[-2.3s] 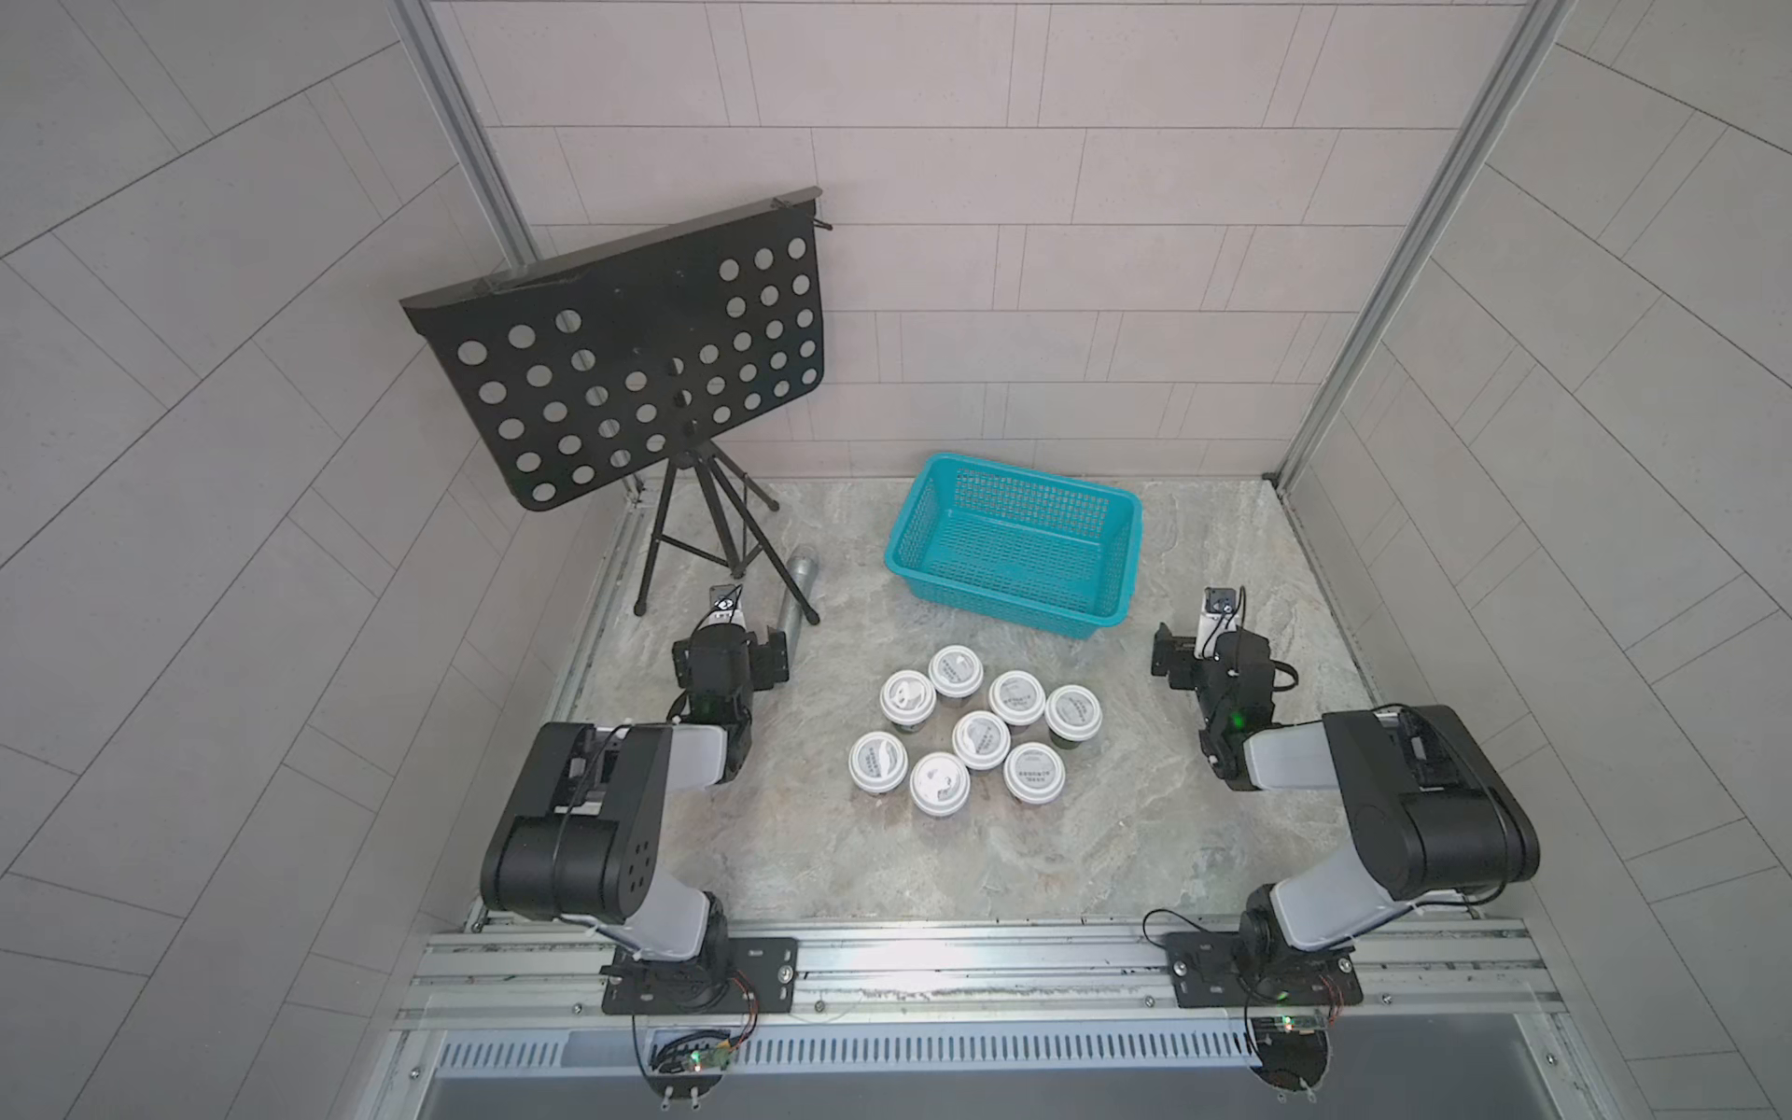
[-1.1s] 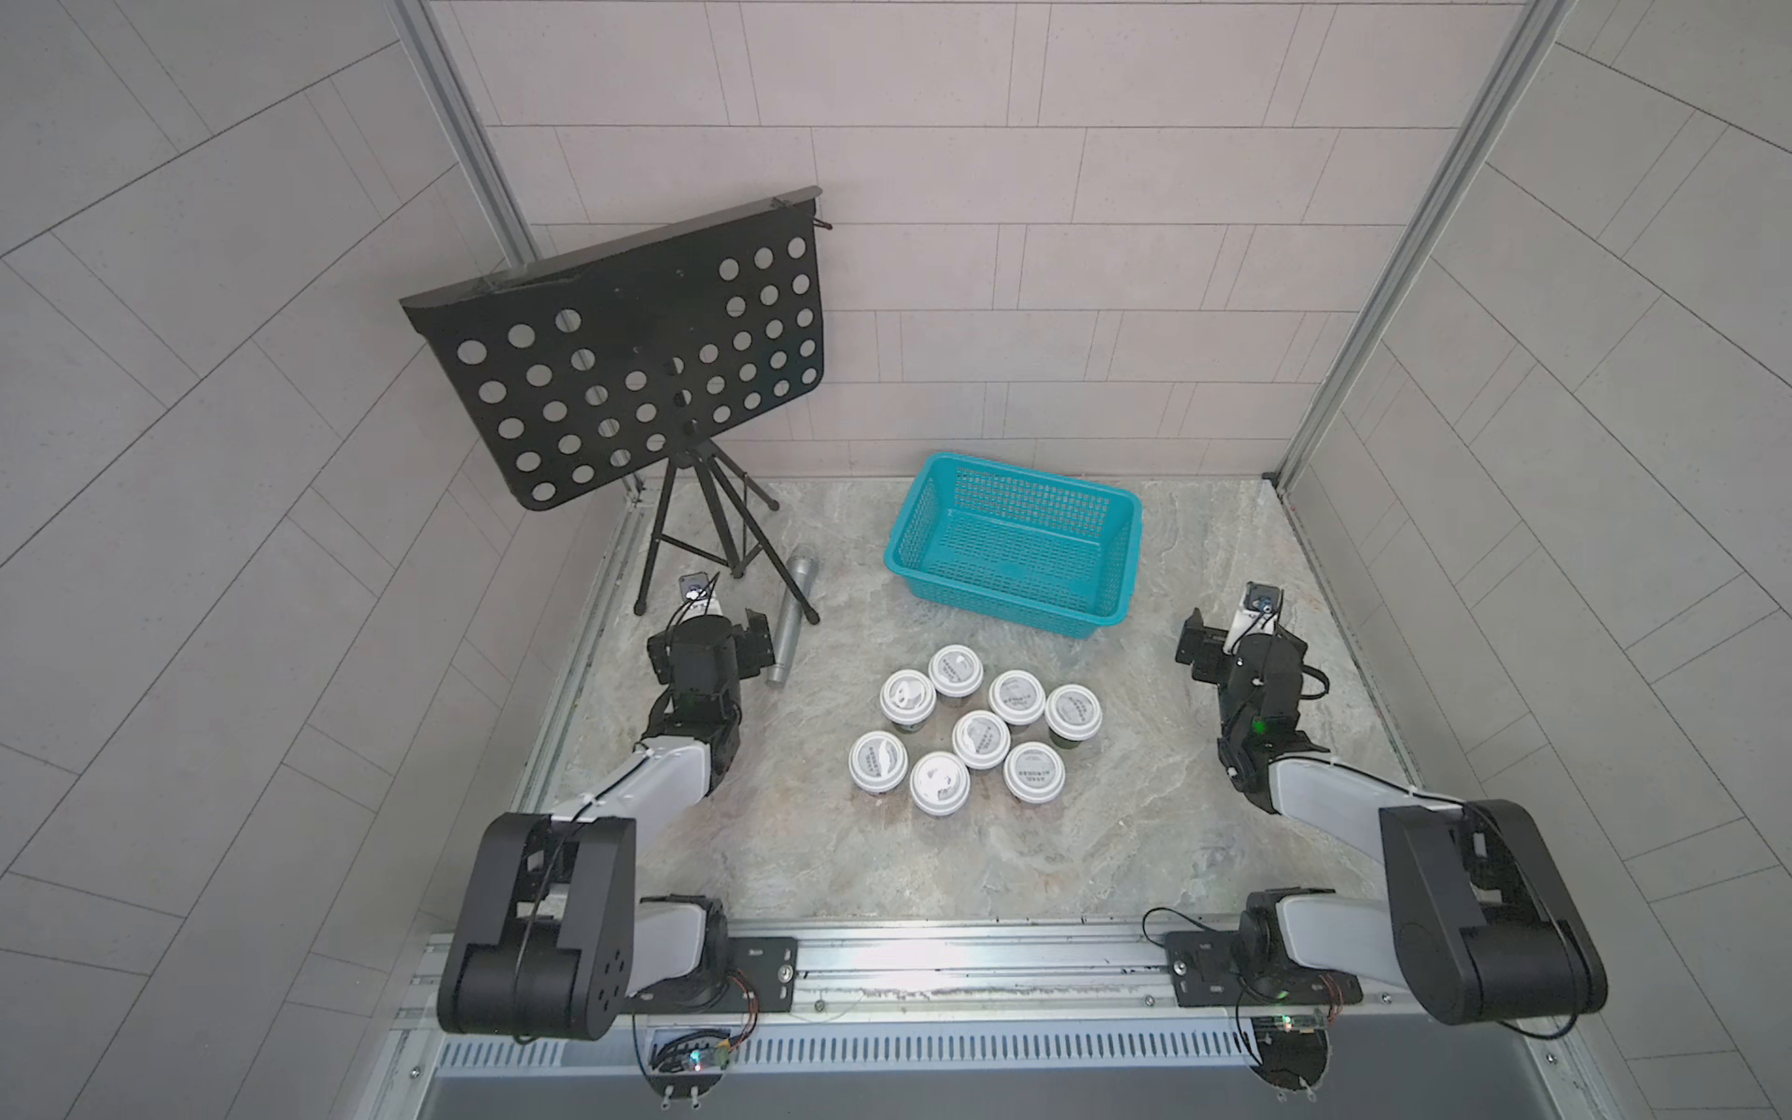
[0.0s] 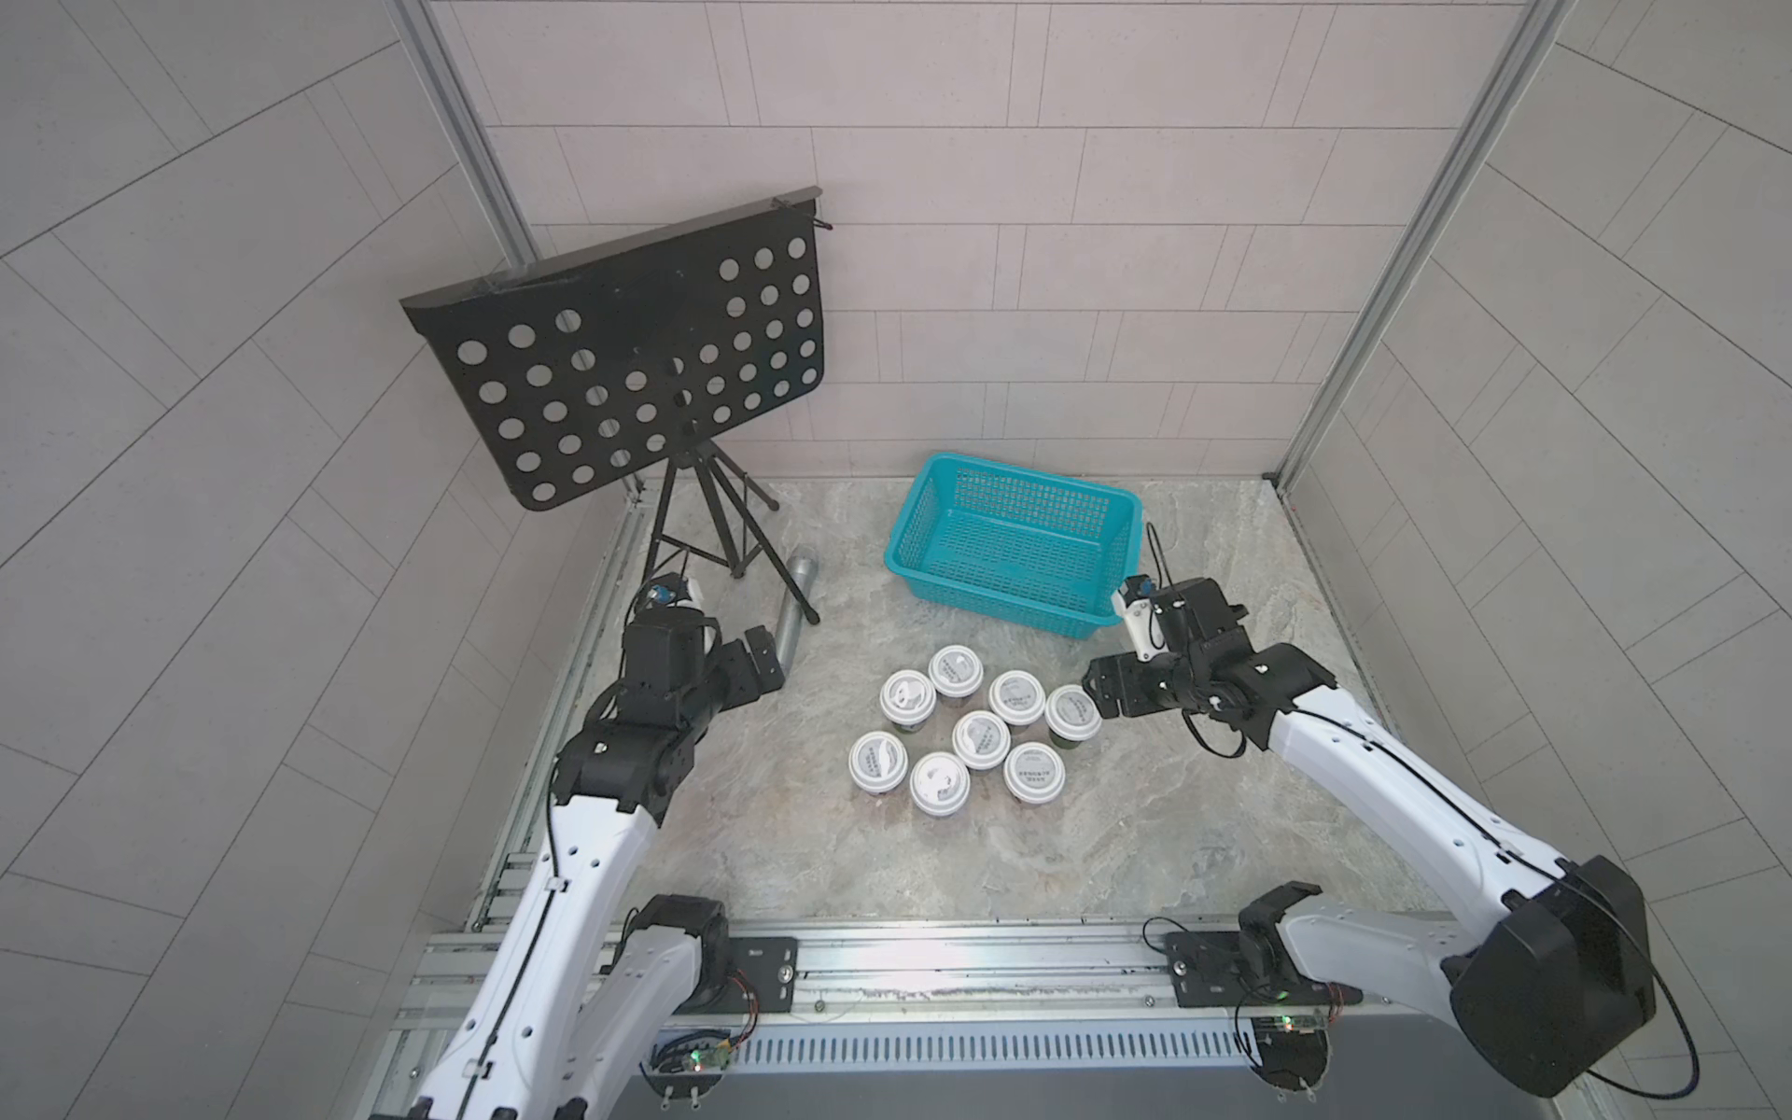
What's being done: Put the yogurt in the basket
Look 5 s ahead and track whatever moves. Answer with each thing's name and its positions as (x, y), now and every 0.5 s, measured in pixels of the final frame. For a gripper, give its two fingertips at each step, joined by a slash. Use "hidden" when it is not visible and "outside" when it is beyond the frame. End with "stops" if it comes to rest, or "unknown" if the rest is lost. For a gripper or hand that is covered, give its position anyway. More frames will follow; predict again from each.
white-lidded yogurt cup: (1072, 717) (1072, 717) (1072, 717) (1072, 717) (1072, 717) (1072, 717) (1072, 715) (1074, 704) (1070, 647) (1066, 578) (1076, 570)
right gripper: (1098, 706)/(1148, 686) (1070, 728)/(1118, 704) (1055, 735)/(1101, 710) (1051, 734)/(1096, 708) (1050, 734)/(1095, 708) (1052, 732)/(1091, 708) (1055, 731)/(1091, 708) (1057, 721)/(1094, 698) (1055, 664)/(1092, 644) (1051, 594)/(1090, 578) (1057, 580)/(1096, 568)

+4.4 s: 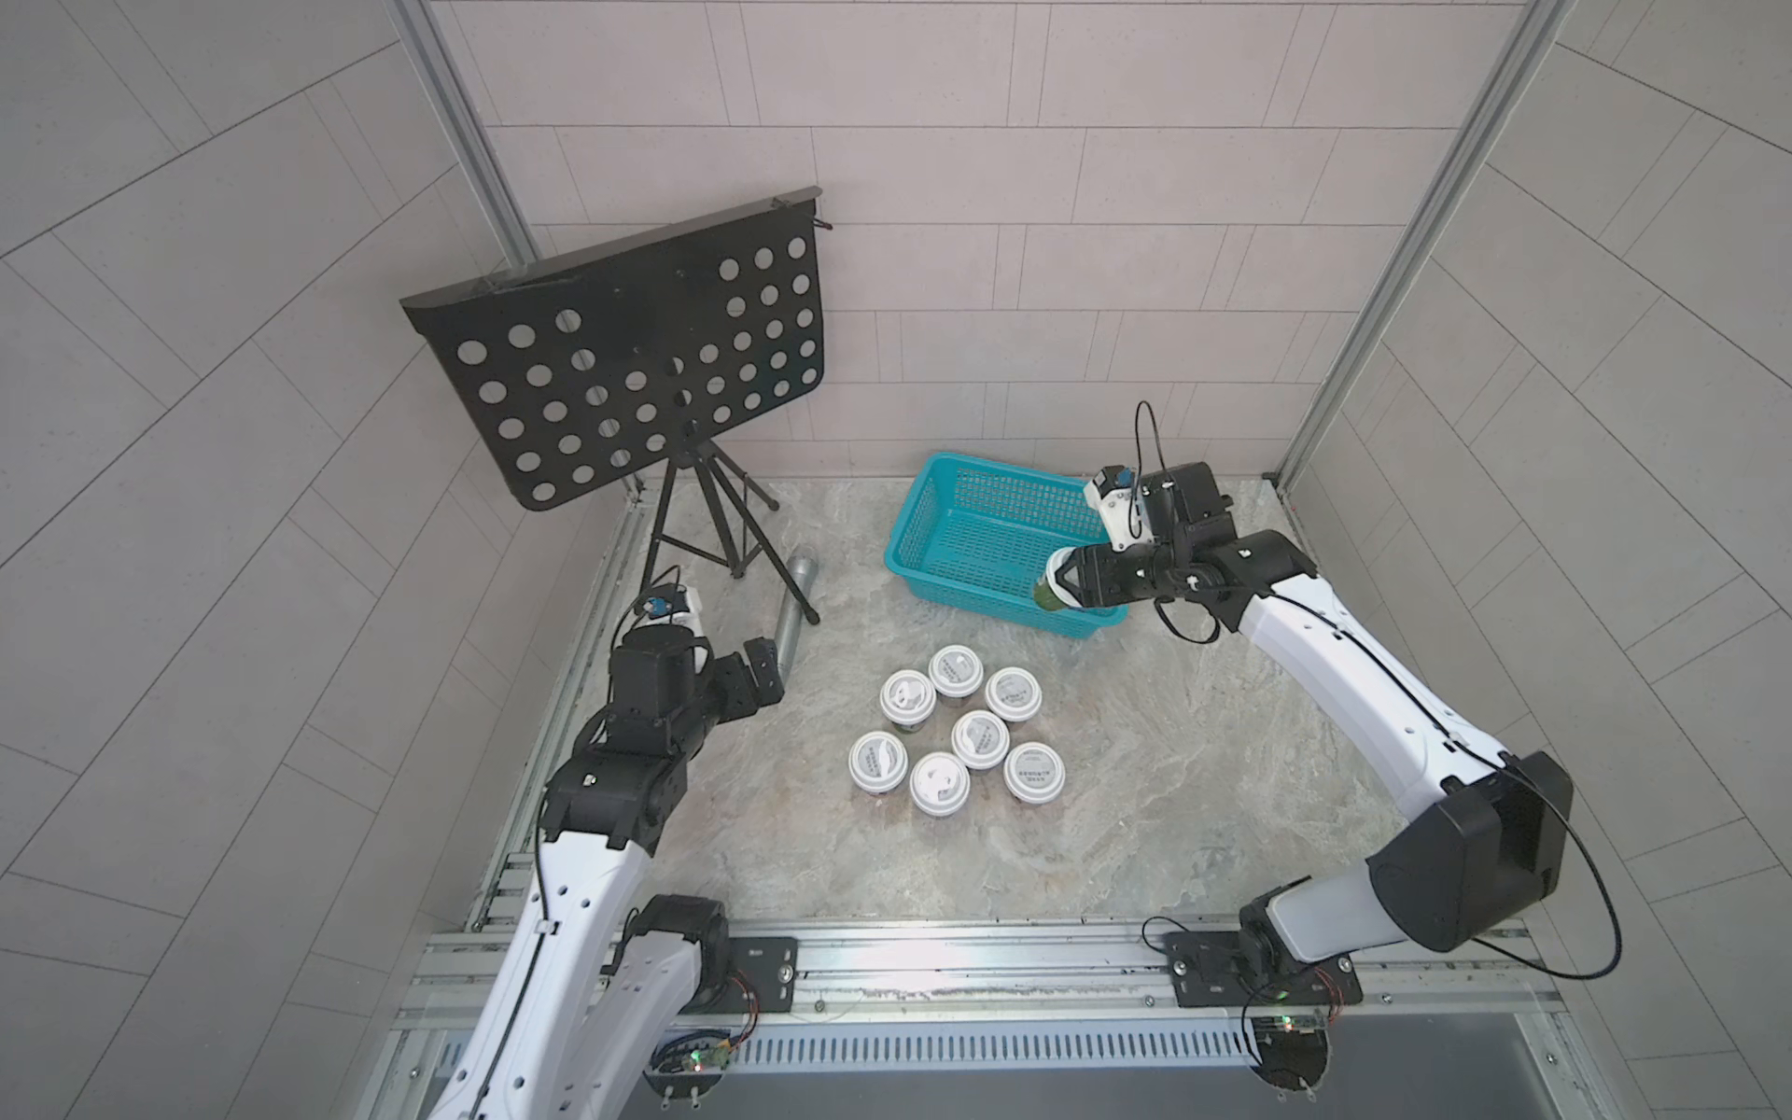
left gripper: (708, 675)/(770, 683) (708, 675)/(770, 683) (708, 675)/(770, 683) (708, 675)/(770, 683) (714, 677)/(776, 685) (754, 684)/(815, 693) (826, 685)/(885, 701) (869, 685)/(923, 708) (881, 693)/(931, 718) stops
right gripper: (1050, 596)/(1089, 580) (1056, 582)/(1095, 570) (1061, 586)/(1100, 575) (1062, 599)/(1105, 588) (1059, 592)/(1112, 581) (1079, 600)/(1133, 590) (1106, 645)/(1163, 639) (1113, 673)/(1172, 670) stops

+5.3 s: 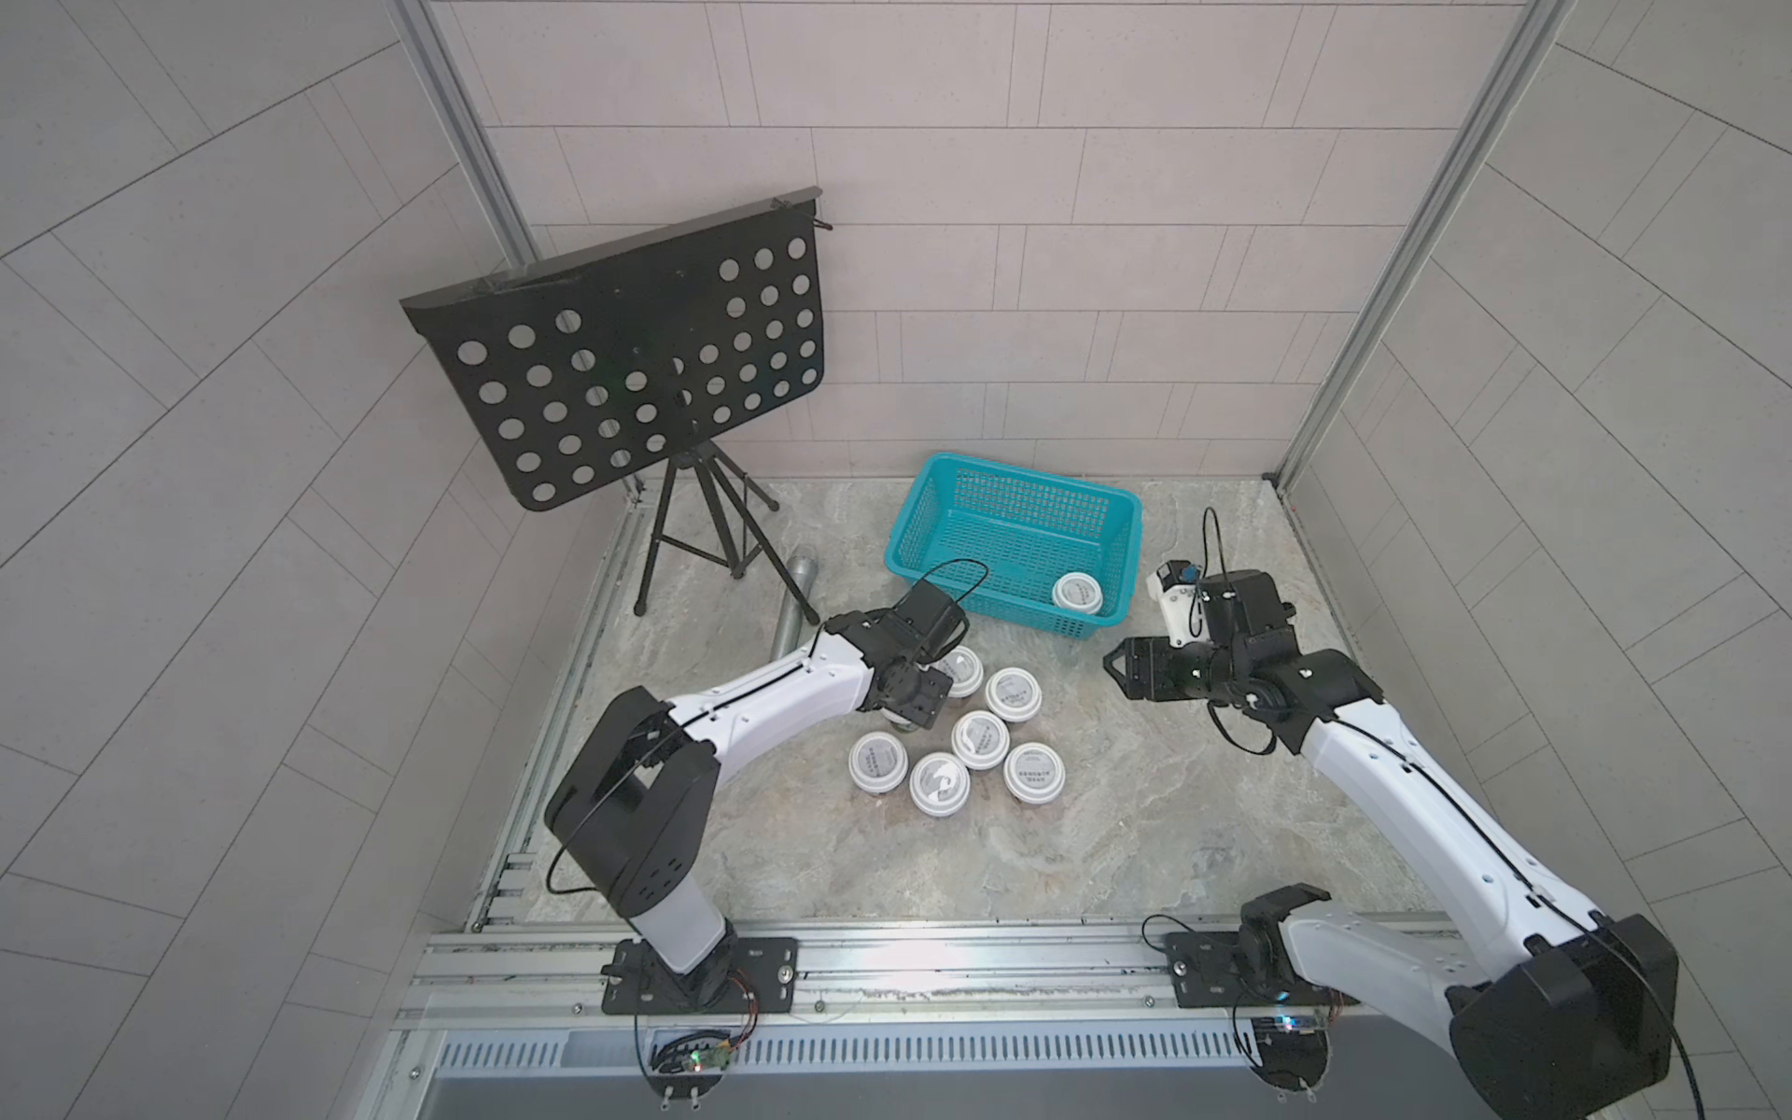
white-lidded yogurt cup: (907, 700) (907, 700) (907, 700) (907, 700) (901, 692) (892, 679) (882, 666) (879, 661) (882, 644) (900, 609) (929, 584)
teal plastic basket: (1016, 543) (1016, 543) (1016, 543) (1016, 543) (1016, 543) (1016, 543) (1016, 543) (1016, 543) (1016, 543) (991, 553) (973, 561)
left gripper: (882, 694)/(932, 720) (885, 694)/(930, 720) (888, 697)/(927, 717) (888, 697)/(927, 717) (882, 689)/(922, 708) (872, 677)/(913, 693) (862, 664)/(904, 678) (860, 658)/(902, 672) (862, 641)/(904, 655) (881, 608)/(923, 623) (909, 581)/(950, 598)
right gripper: (1109, 678)/(1168, 675) (1106, 678)/(1165, 675) (1106, 678)/(1165, 675) (1104, 678)/(1163, 675) (1105, 661)/(1158, 659) (1108, 635)/(1152, 633) (1112, 608)/(1145, 608) (1109, 608)/(1128, 608) (1106, 608)/(1123, 608) (1092, 609)/(1106, 609) (1079, 610)/(1093, 610)

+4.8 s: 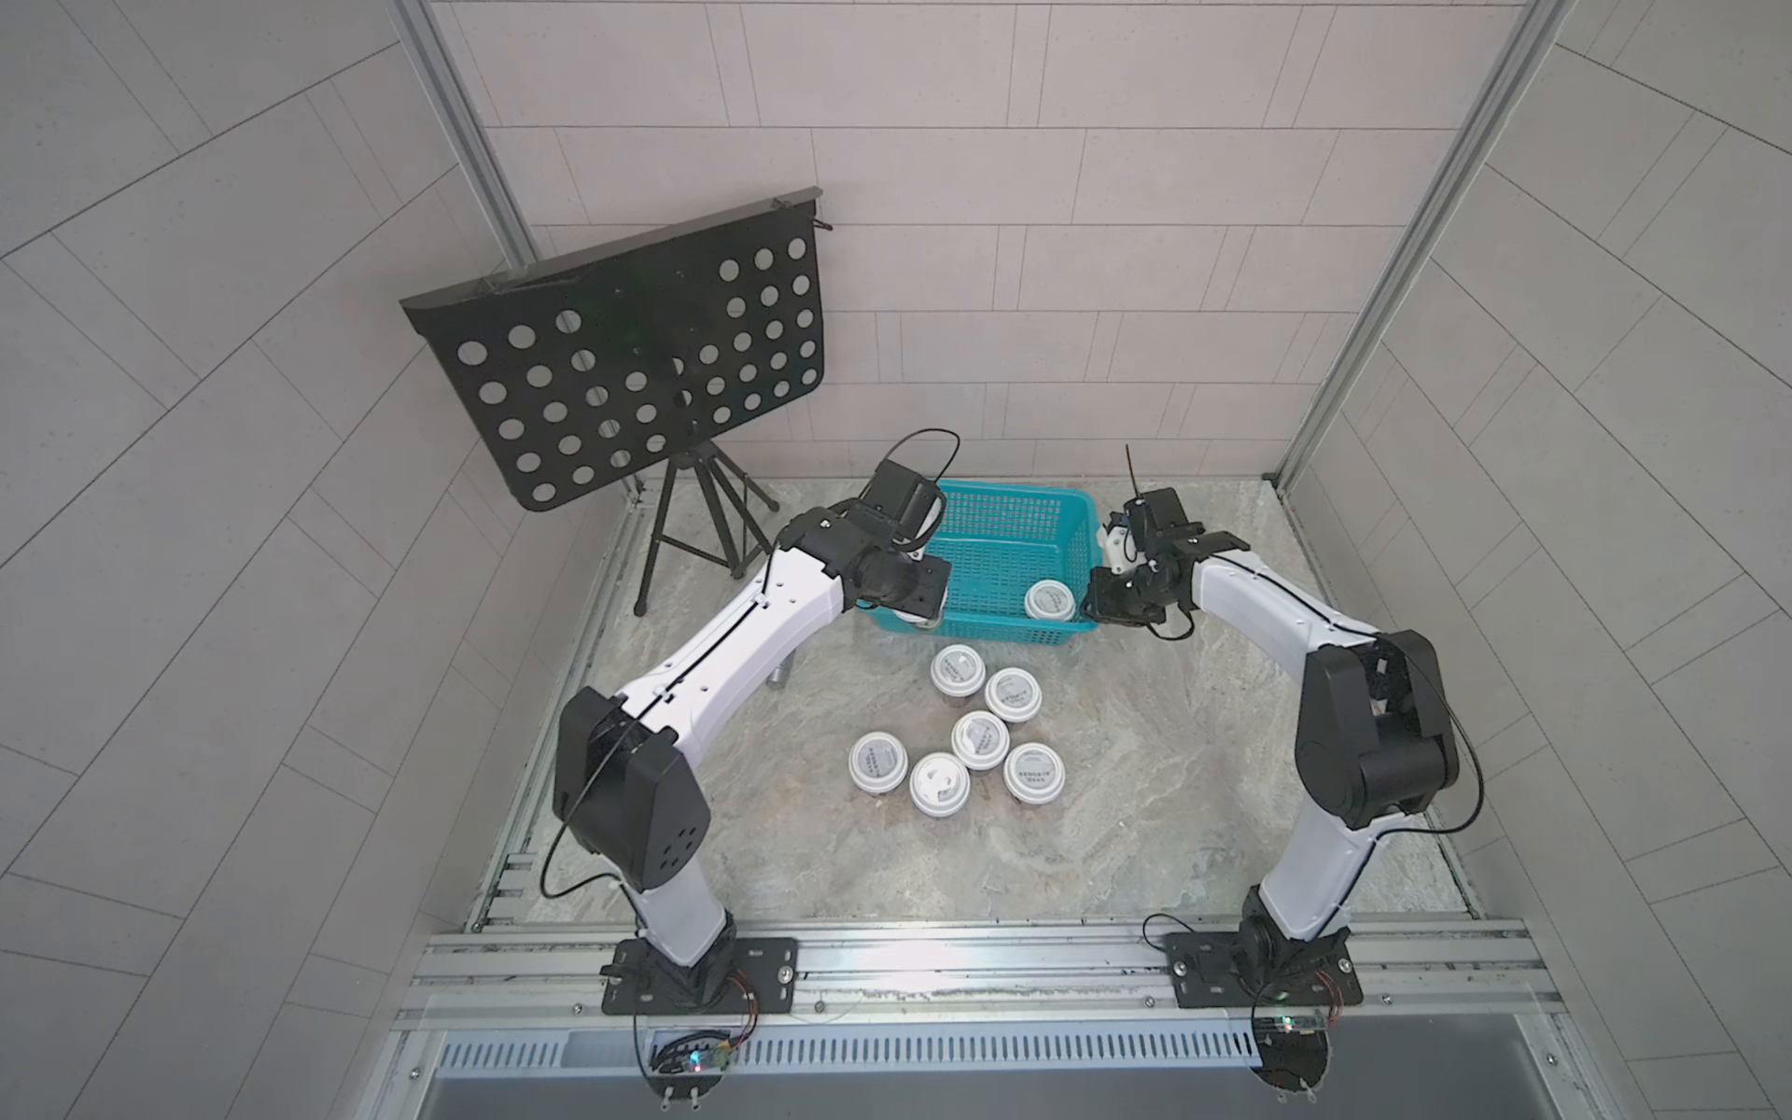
white-lidded yogurt cup: (916, 594) (949, 568) (962, 579) (975, 589) (984, 597) stops
left gripper: (896, 591)/(938, 608) (930, 566)/(969, 582) (942, 576)/(982, 594) (955, 586)/(994, 605) (964, 593)/(1002, 612) (967, 596)/(1009, 618) (964, 590)/(1012, 614) (931, 587)/(984, 610) (851, 603)/(907, 621) (780, 651)/(839, 662) (775, 646)/(834, 658)
right gripper: (1084, 610)/(1098, 610) (1072, 610)/(1086, 610) (1072, 610)/(1086, 610) (1072, 610)/(1086, 610) (1072, 610)/(1086, 610) (1071, 610)/(1090, 610) (1070, 606)/(1103, 602) (1067, 608)/(1113, 598) (1052, 633)/(1104, 614) (1013, 694)/(1060, 666) (999, 706)/(1043, 678)

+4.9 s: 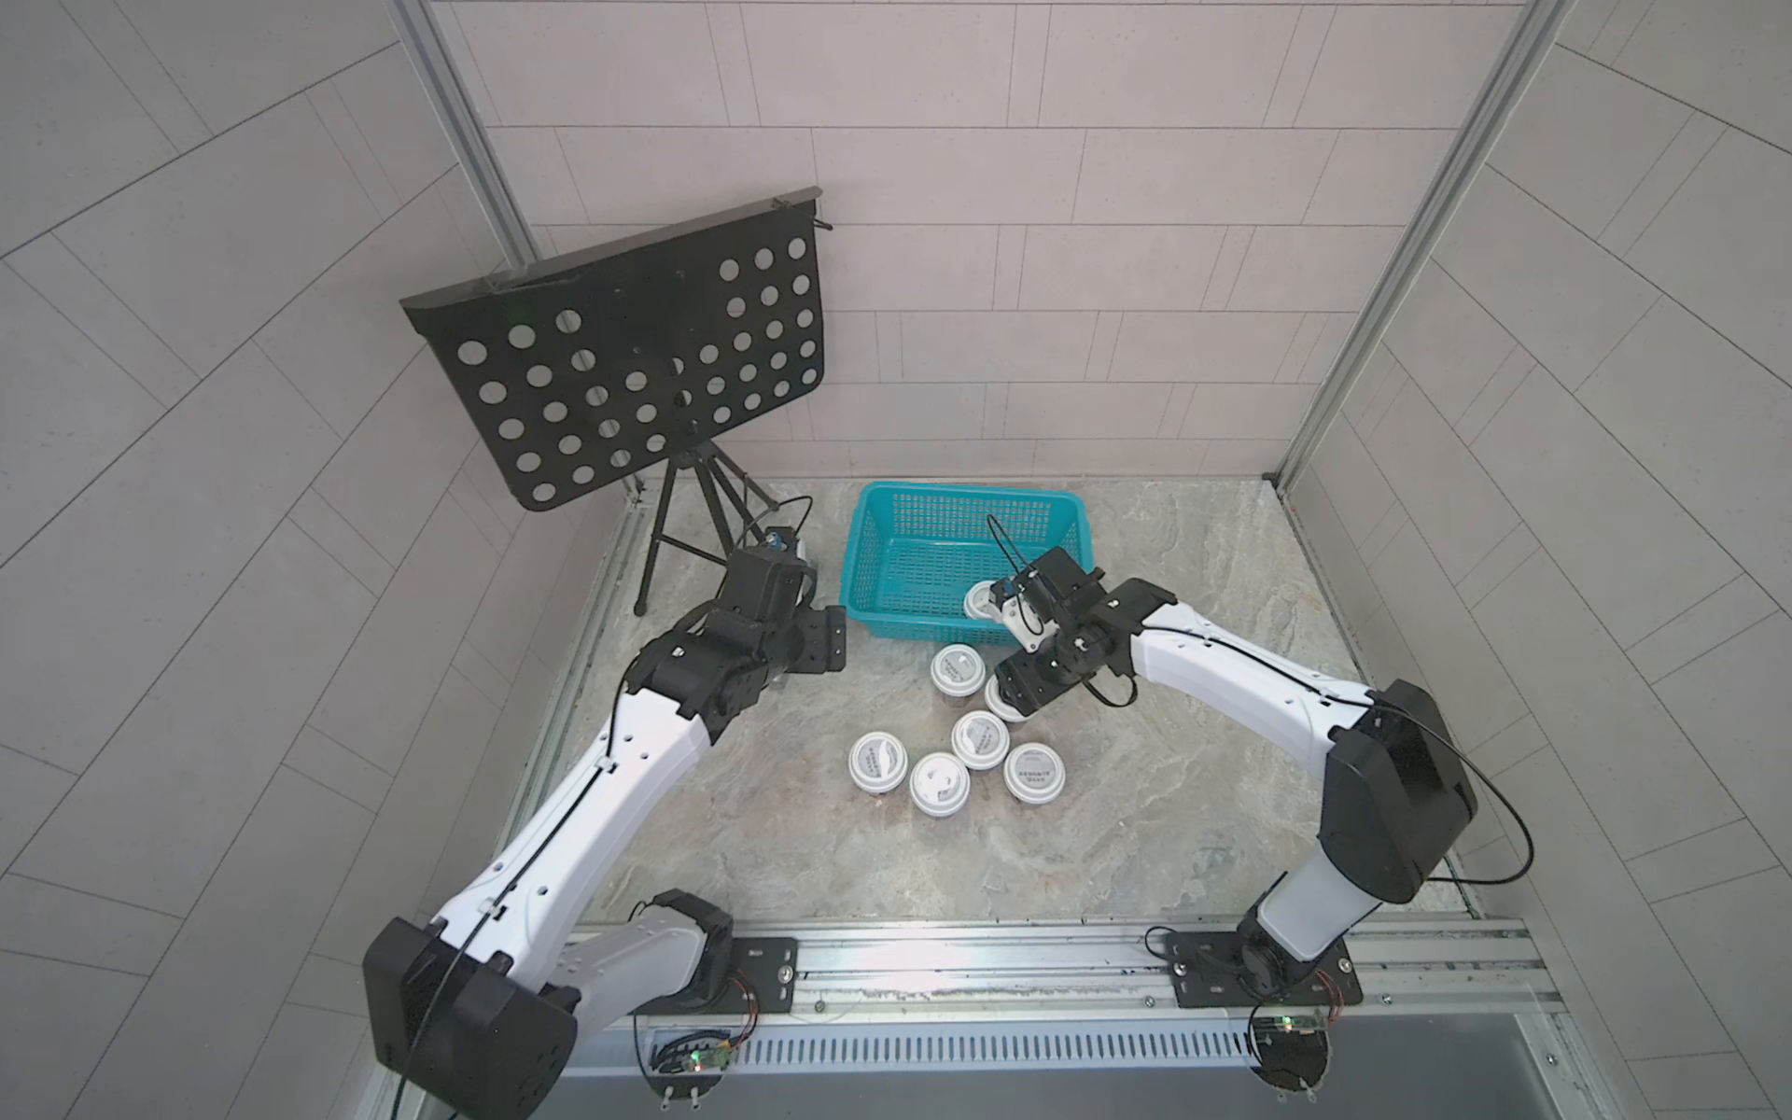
white-lidded yogurt cup: (1014, 697) (1014, 697) (1014, 697) (1014, 697) (1014, 696) (1015, 691) (1012, 678) (991, 641) (969, 603) (954, 576) (941, 577)
right gripper: (1000, 706)/(1044, 678) (994, 707)/(1039, 679) (992, 708)/(1035, 681) (993, 707)/(1032, 682) (994, 706)/(1030, 683) (995, 702)/(1033, 680) (993, 690)/(1032, 668) (974, 653)/(1013, 632) (954, 617)/(993, 597) (938, 590)/(977, 571) (924, 589)/(962, 570)

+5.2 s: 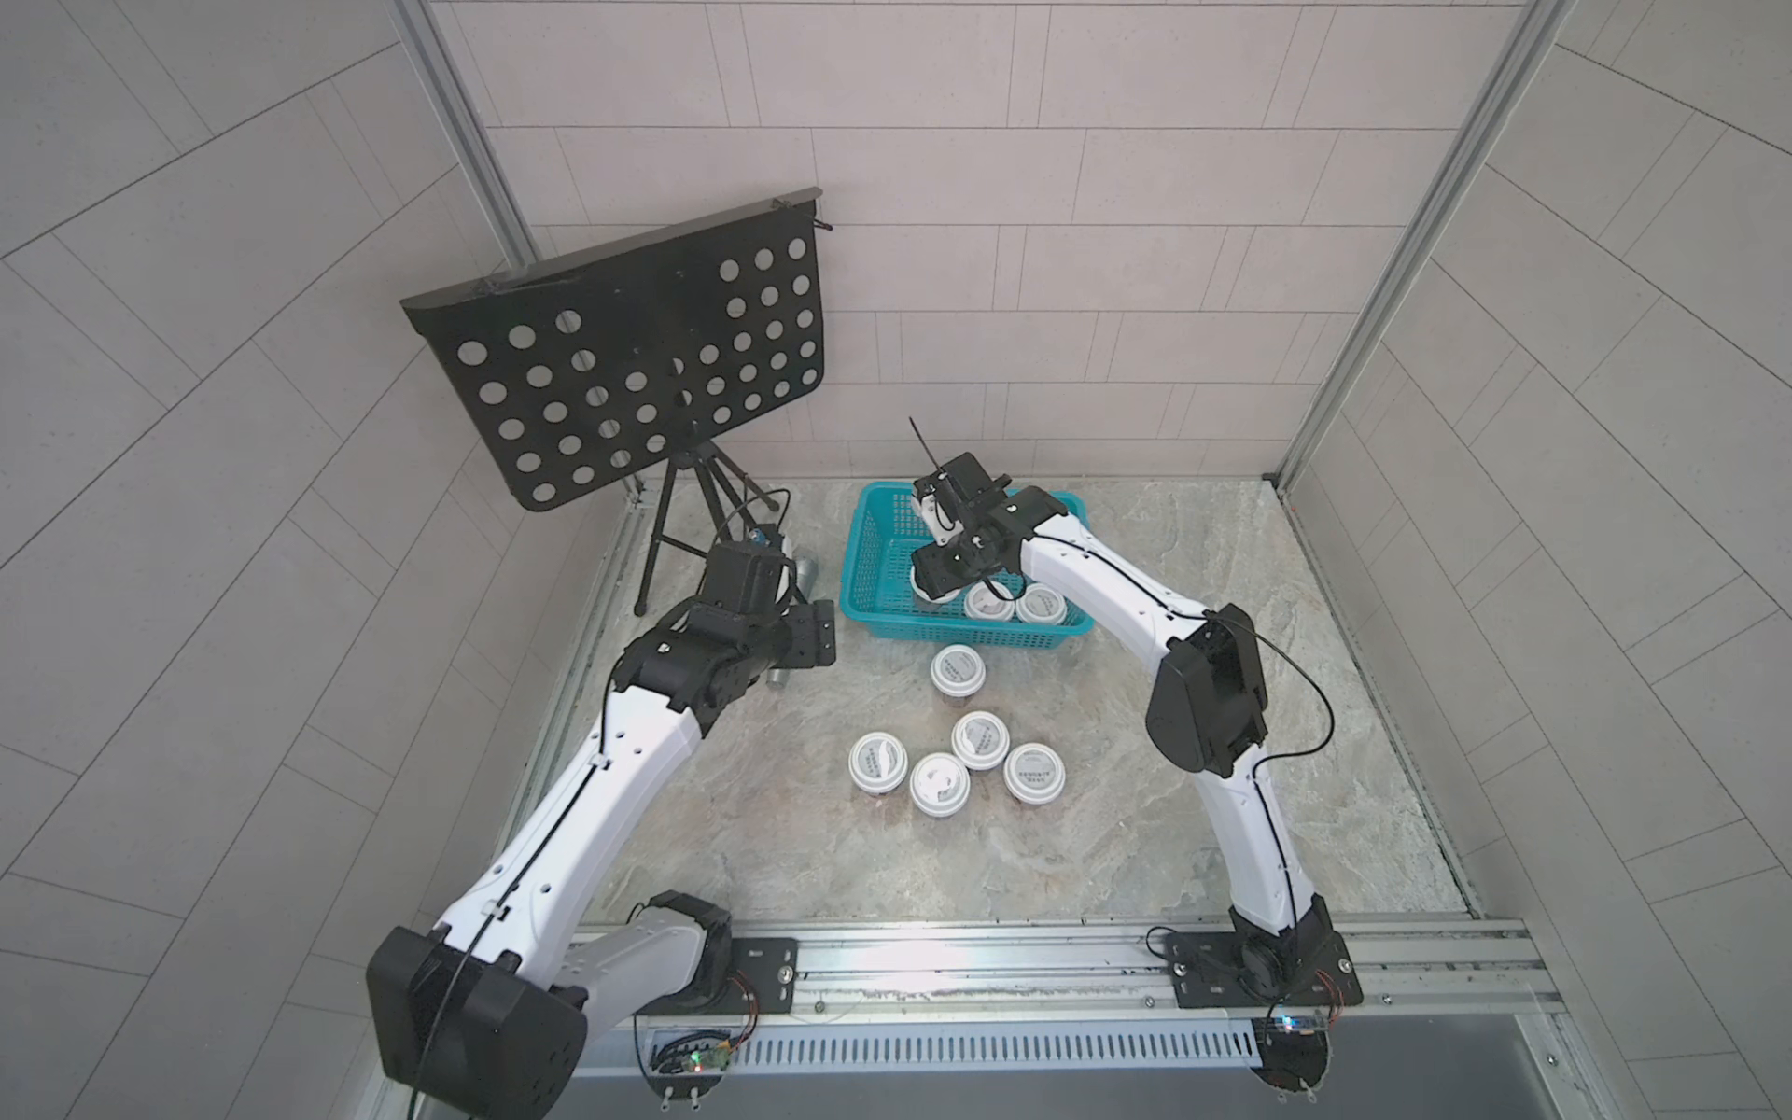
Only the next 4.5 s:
left gripper: (767, 641)/(826, 652) (767, 641)/(826, 652) (767, 641)/(826, 652) (767, 641)/(826, 652) (774, 643)/(833, 655) (810, 651)/(867, 666) (865, 660)/(920, 681) (918, 666)/(969, 692) stops
right gripper: (918, 594)/(955, 574) (918, 605)/(955, 585) (918, 610)/(955, 591) (910, 610)/(958, 585) (924, 608)/(972, 584) (993, 597)/(1045, 579) (1067, 604)/(1121, 595) (1109, 630)/(1168, 627) stops

